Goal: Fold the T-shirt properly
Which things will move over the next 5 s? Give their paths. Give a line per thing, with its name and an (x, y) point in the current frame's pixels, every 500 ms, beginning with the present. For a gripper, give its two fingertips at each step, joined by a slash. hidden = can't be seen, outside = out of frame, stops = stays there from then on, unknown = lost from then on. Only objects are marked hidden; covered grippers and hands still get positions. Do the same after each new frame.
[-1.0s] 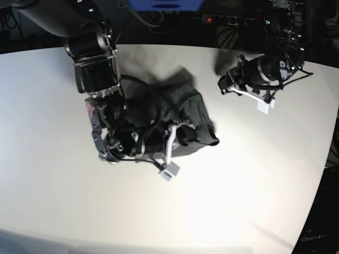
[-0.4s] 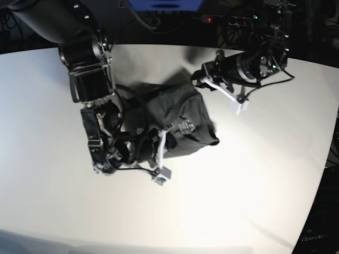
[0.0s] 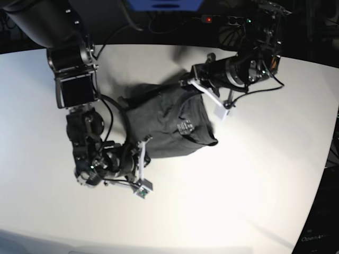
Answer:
dark grey T-shirt: (165, 124) (165, 124) (165, 124) (164, 128) (167, 133) (172, 137) (173, 141) (171, 146) (165, 147) (154, 144) (149, 142)
robot's left gripper: (185, 87)/(184, 88) (171, 90)/(170, 90) (177, 96)/(176, 96) (181, 104)/(180, 104) (198, 118)/(197, 118) (210, 136)/(209, 136) (203, 159)/(202, 159) (198, 162)/(197, 162) (182, 168)/(181, 168) (167, 165)/(166, 165) (155, 167)/(154, 166)
robot's right gripper: (148, 157)/(148, 158) (124, 168)/(123, 168) (106, 174)/(105, 175) (82, 180)/(81, 181) (72, 179)/(71, 179) (68, 176)/(67, 176) (58, 176)/(57, 176) (56, 152)/(55, 153) (36, 140)/(35, 140) (28, 132)/(27, 132) (29, 126)/(28, 127)

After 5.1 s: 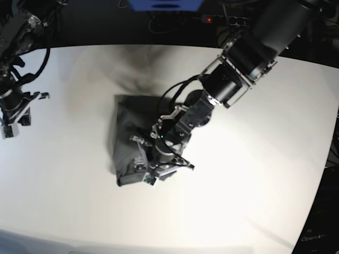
robot's left gripper: (155, 167)/(154, 166) (150, 174)/(149, 173) (135, 196)/(133, 195) (197, 156)/(196, 156) (233, 79)/(232, 78) (248, 33)/(246, 33) outside outside outside (224, 17)/(224, 17) (222, 23)/(222, 23)
robot's right gripper: (29, 123)/(29, 124) (29, 124)/(28, 124) (29, 123)/(28, 123) (24, 98)/(23, 98) (2, 59)/(2, 59) outside outside outside outside (92, 8)/(92, 8) (91, 12)/(90, 11)

